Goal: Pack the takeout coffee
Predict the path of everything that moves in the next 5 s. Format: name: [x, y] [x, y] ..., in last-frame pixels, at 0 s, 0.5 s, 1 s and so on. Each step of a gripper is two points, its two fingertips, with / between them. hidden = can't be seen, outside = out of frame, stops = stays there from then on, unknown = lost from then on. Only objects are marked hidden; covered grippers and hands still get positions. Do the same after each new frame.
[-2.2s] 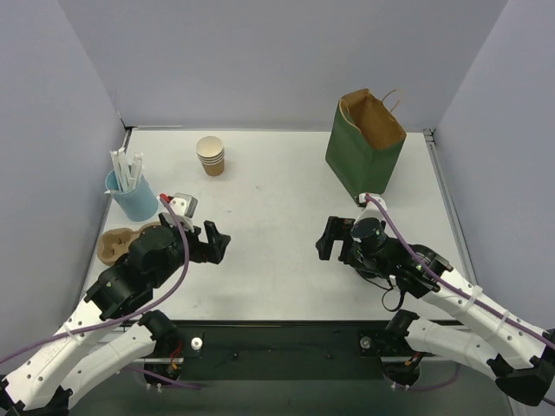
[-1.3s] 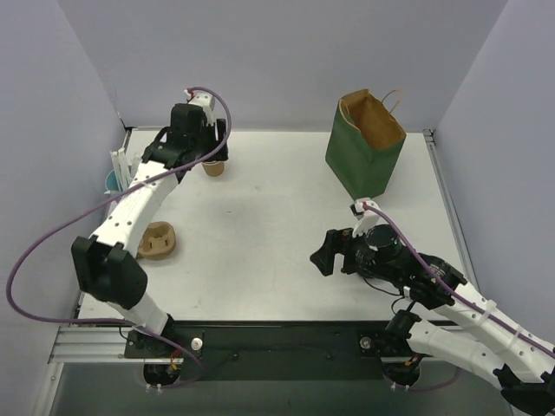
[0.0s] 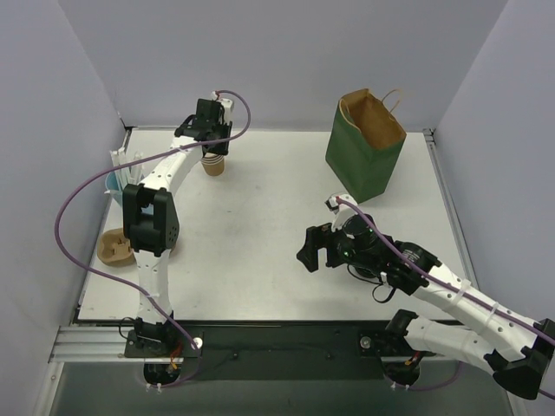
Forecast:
single brown paper cup: [211, 153] [211, 153] hidden [194, 153] [195, 157] [195, 158] [196, 158] [194, 146] [214, 148] [240, 201] [260, 244]
stack of brown paper cups: [212, 159] [211, 159] [209, 160] [200, 162] stops
robot's left gripper: [218, 148]/[226, 150] [219, 145]/[219, 145] [220, 148]/[220, 148] [204, 143]/[204, 143] [201, 147]/[201, 147] [205, 145]/[205, 145] [203, 145]/[203, 145] [207, 137]/[207, 137] [226, 133]/[226, 133] [261, 214]/[261, 214] [277, 240]/[277, 240]
robot's right gripper: [298, 255]/[322, 245] [297, 255]/[322, 245] [297, 255]/[322, 245] [297, 254]/[322, 245] [297, 254]/[322, 245] [298, 255]/[322, 245] [298, 255]/[322, 245] [298, 255]/[322, 245] [300, 253]/[325, 245] [325, 272]/[347, 265] [336, 277]/[358, 272]

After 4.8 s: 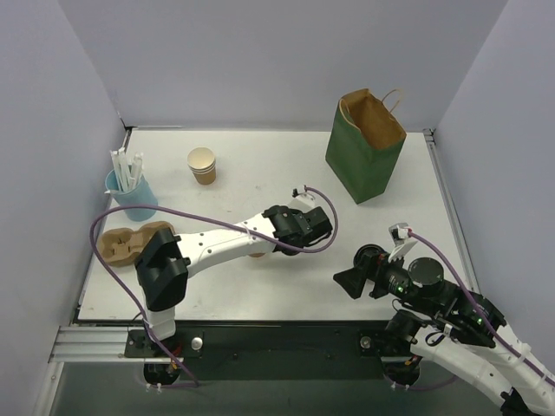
single brown paper cup: [257, 241] [266, 248] stops
black cup lid: [369, 259] [369, 259] [369, 259] [369, 259] [369, 259] [369, 259] [367, 258] [365, 258] [364, 258] [337, 251] [308, 249]
robot's left gripper: [267, 234]/[267, 234] [279, 244]/[282, 246] [261, 220]/[284, 227] [217, 226]/[247, 235] [210, 220]/[240, 230] [211, 222]/[240, 232] [211, 222]/[240, 232] [210, 222]/[240, 232] [211, 222]/[240, 233] [222, 226]/[247, 238] [241, 229]/[255, 248]
robot's right gripper: [334, 276]/[355, 270] [339, 276]/[361, 272] [339, 267]/[363, 266] [352, 255]/[369, 256] [352, 252]/[361, 253] [355, 256]/[359, 256] [354, 254]/[356, 254] [355, 253]/[357, 253] [356, 253]/[357, 253] [337, 246]/[339, 246] [300, 246]/[301, 246]

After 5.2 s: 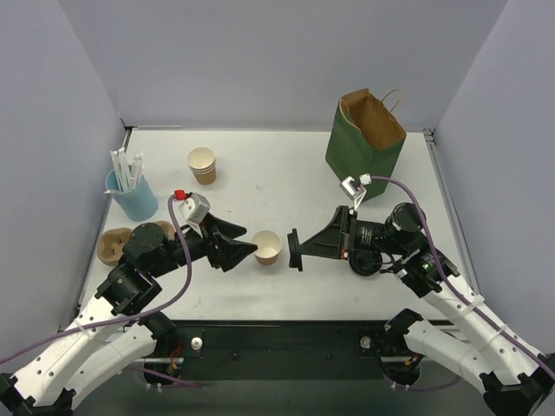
black cup lid: [295, 250] [294, 241] [296, 238] [297, 239] [298, 240] [298, 242] [299, 245] [301, 246] [289, 241] [271, 230] [261, 227]
robot's left gripper: [247, 230]/[258, 245] [268, 256]/[273, 251] [288, 258]/[286, 247] [293, 256]/[292, 245] [293, 258]/[291, 249] [291, 253]/[291, 252] [290, 251]/[290, 251] [272, 233]/[272, 226] [273, 235]/[278, 229] [259, 227]/[260, 221] [255, 231]/[255, 227]
robot's right gripper: [297, 250]/[297, 250] [297, 251]/[297, 250] [296, 249]/[296, 247] [295, 253]/[295, 252] [294, 256]/[294, 255] [293, 257]/[294, 256] [296, 262]/[296, 261] [298, 259]/[299, 258] [287, 260]/[288, 258] [269, 246]/[269, 245] [263, 247]/[263, 246]

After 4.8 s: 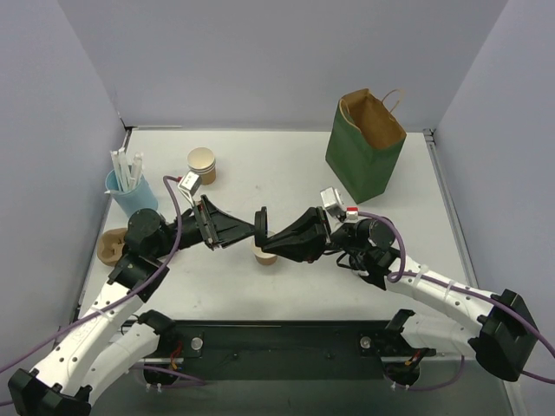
black cup lid: [261, 227] [260, 228] [258, 229] [259, 231] [245, 220] [260, 234] [264, 235] [266, 239] [267, 243] stops
robot's left gripper: [255, 230]/[256, 226] [254, 233]/[255, 230] [256, 233]/[256, 233] [253, 230]/[253, 230] [232, 222]/[232, 222] [243, 232]/[243, 232] [251, 230]/[251, 230] [251, 237]/[251, 237] [254, 240]/[254, 240] [251, 240]/[261, 241] [241, 235]/[256, 234]
robot's right gripper: [263, 246]/[263, 245] [263, 247]/[263, 246] [257, 249]/[257, 248] [273, 270]/[271, 247] [317, 246]/[333, 238] [330, 251]/[349, 247] [331, 252]/[351, 248] [331, 252]/[351, 248] [319, 249]/[340, 245] [292, 241]/[311, 240] [280, 236]/[297, 235]

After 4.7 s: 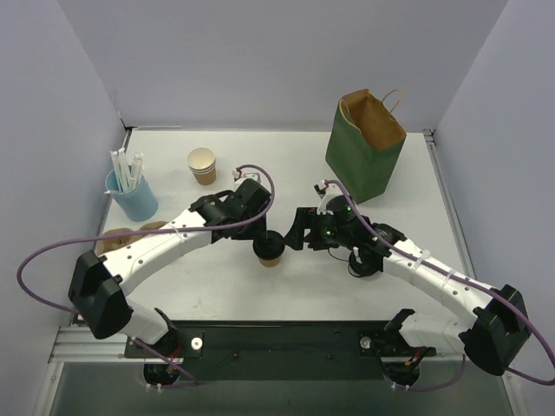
robot's left gripper: [247, 234]/[263, 234] [245, 239]/[258, 237] [252, 243]/[262, 242] [255, 242]/[263, 240] [254, 242]/[262, 240] [254, 242]/[262, 240] [254, 242]/[263, 240] [257, 222]/[270, 220] [251, 242]/[264, 240] stops
robot's right gripper: [285, 240]/[303, 238] [277, 238]/[293, 238] [276, 241]/[285, 241] [277, 241]/[282, 241] [277, 240]/[281, 240] [278, 241]/[281, 241] [279, 238]/[283, 238] [283, 228]/[292, 229] [288, 241]/[294, 243] [283, 243]/[287, 245] [284, 244]/[286, 245]

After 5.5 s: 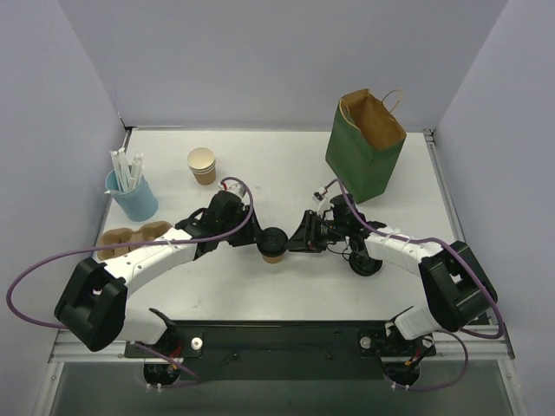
single brown paper cup: [272, 247] [274, 246] [276, 244] [276, 244] [276, 244] [276, 244] [276, 244] [276, 244] [311, 237] [346, 232] [348, 232]
black cup lid: [272, 242] [274, 241] [276, 239] [276, 238] [276, 238] [276, 238] [276, 238] [276, 238] [312, 232] [348, 226] [349, 227]
robot's left gripper: [254, 240]/[266, 238] [255, 240]/[267, 238] [258, 238]/[270, 236] [257, 236]/[270, 234] [235, 211]/[261, 208] [194, 238]/[224, 236] [190, 238]/[220, 239] [191, 239]/[220, 241] [189, 239]/[219, 241] stops
robot's right gripper: [285, 248]/[288, 249] [288, 247]/[289, 248] [289, 248]/[290, 249] [291, 235]/[297, 237] [288, 228]/[309, 226] [265, 239]/[293, 230] [261, 241]/[287, 231] [264, 242]/[284, 233] [308, 226]/[330, 224] [337, 225]/[363, 227] [341, 196]/[371, 201]

